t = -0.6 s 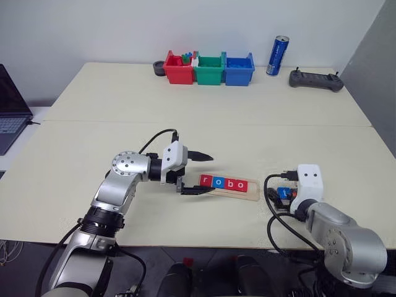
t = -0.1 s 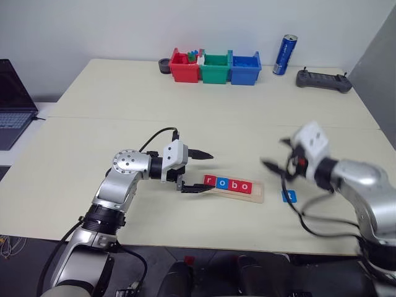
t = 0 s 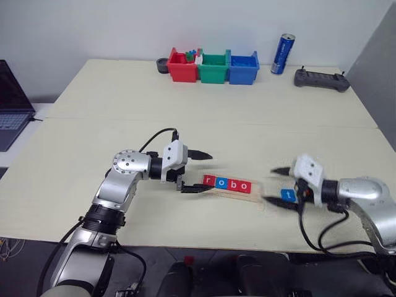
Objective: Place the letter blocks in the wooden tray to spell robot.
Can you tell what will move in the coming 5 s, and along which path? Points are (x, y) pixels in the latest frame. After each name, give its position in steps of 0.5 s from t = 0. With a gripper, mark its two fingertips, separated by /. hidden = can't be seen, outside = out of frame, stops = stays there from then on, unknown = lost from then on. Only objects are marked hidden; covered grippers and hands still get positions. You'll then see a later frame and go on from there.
blue letter t block: (288, 196) (285, 190) (281, 185) (274, 182) (259, 185) (255, 186) (254, 187) stops
right gripper: (270, 171)/(262, 197) (271, 172)/(265, 194) (273, 173)/(269, 190) (270, 175)/(269, 188) (254, 178)/(253, 191) (253, 176)/(251, 191) (262, 169)/(260, 189) (265, 183)/(264, 188) (260, 184)/(260, 186) (257, 183)/(257, 185) (256, 182)/(256, 186)

